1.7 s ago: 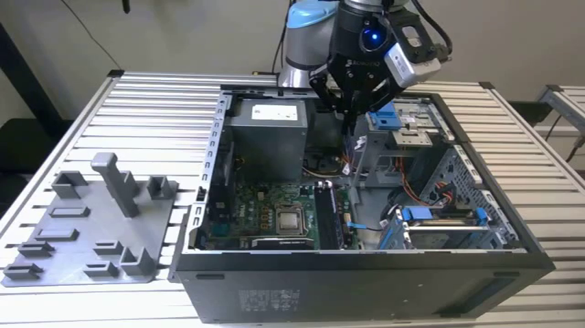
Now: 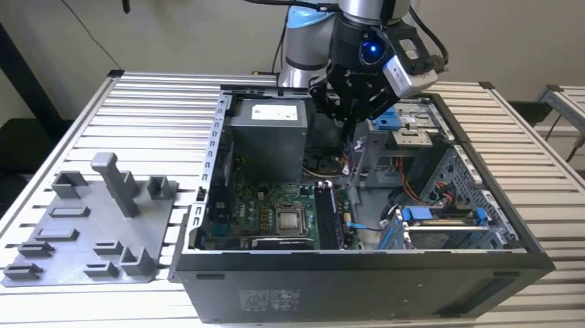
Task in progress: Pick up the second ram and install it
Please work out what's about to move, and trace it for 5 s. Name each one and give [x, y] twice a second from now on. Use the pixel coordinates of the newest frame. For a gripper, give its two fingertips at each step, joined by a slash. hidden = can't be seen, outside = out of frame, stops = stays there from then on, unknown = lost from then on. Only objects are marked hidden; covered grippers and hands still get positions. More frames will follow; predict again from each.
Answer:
gripper: [347, 138]/[345, 137] [346, 140]/[344, 140] [346, 143]/[344, 142] [345, 145]/[343, 145] [345, 146]/[343, 146] [345, 148]/[342, 148] [344, 150]/[342, 150] [344, 152]/[341, 152] [343, 154]/[341, 154] stops

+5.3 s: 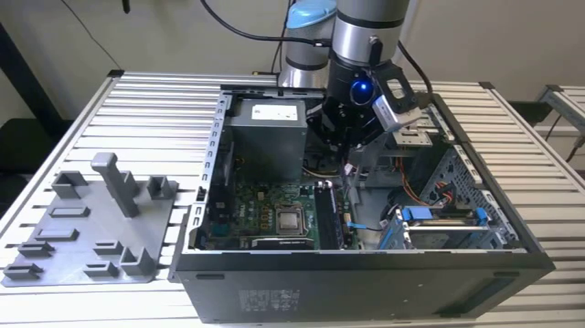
gripper: [342, 159]/[340, 159] [342, 162]/[339, 162] [341, 165]/[339, 165] [341, 168]/[339, 168] [340, 172]/[337, 172] [338, 178]/[336, 178] [336, 183]/[334, 183] [334, 187]/[331, 187] [331, 190]/[329, 190] [330, 194]/[328, 194] [329, 197]/[327, 197]

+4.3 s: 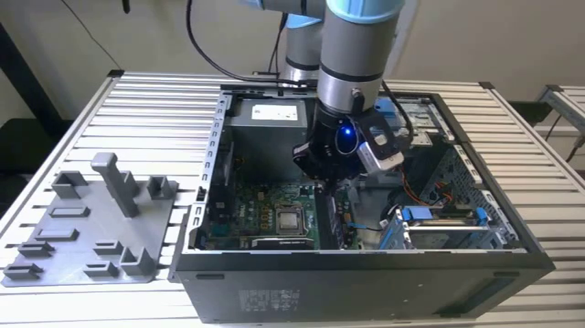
gripper: [330, 192]/[328, 192] [329, 196]/[327, 196] [329, 199]/[326, 199] [328, 200]/[326, 200] [328, 201]/[326, 201] [327, 203]/[325, 203] stops

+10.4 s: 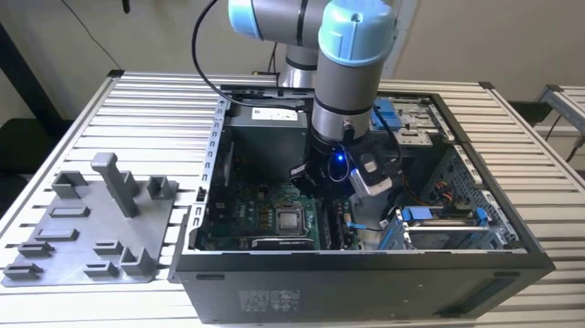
gripper: [327, 209]/[324, 209] [329, 208]/[323, 208] [331, 200]/[324, 200] stops

